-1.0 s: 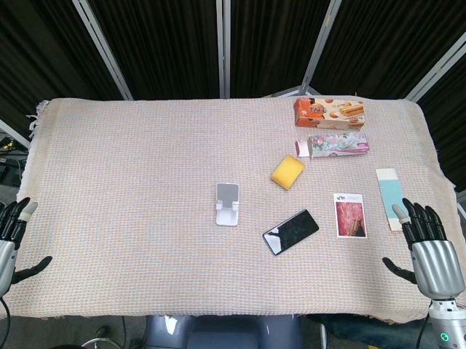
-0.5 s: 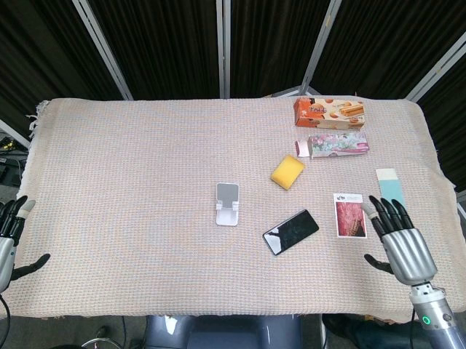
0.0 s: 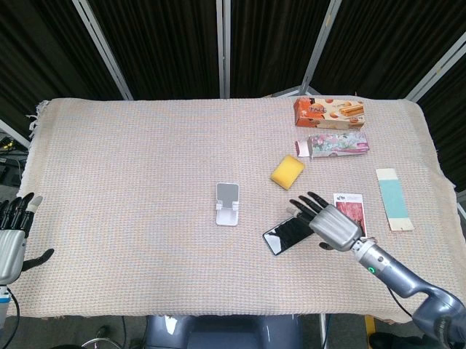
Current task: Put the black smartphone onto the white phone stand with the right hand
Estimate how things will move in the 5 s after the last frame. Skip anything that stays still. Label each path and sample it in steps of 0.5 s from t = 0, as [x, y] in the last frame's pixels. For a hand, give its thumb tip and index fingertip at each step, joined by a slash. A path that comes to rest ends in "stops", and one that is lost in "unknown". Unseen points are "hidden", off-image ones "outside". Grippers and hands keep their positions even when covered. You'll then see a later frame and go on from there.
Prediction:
black smartphone: [291, 232] [291, 232] [291, 231] [290, 227] [282, 203] [249, 177] [228, 180] [229, 183] stops
left robot hand: [54, 249]/[42, 196] [52, 246]/[40, 195] [52, 246]/[39, 194] [52, 246]/[40, 194] [51, 244]/[37, 192] [47, 242]/[30, 189] [43, 241]/[25, 188] [41, 241]/[23, 188] [41, 241]/[23, 188] [42, 241]/[24, 189] [43, 242]/[26, 190]
right robot hand: [320, 244]/[288, 209] [304, 250]/[271, 222] [300, 247]/[271, 224] [296, 240]/[271, 224] [285, 213]/[258, 210] [259, 184]/[225, 189] [242, 182]/[209, 181] [243, 184]/[212, 184] [243, 188]/[214, 188] [243, 189]/[213, 194] [243, 190]/[207, 200]

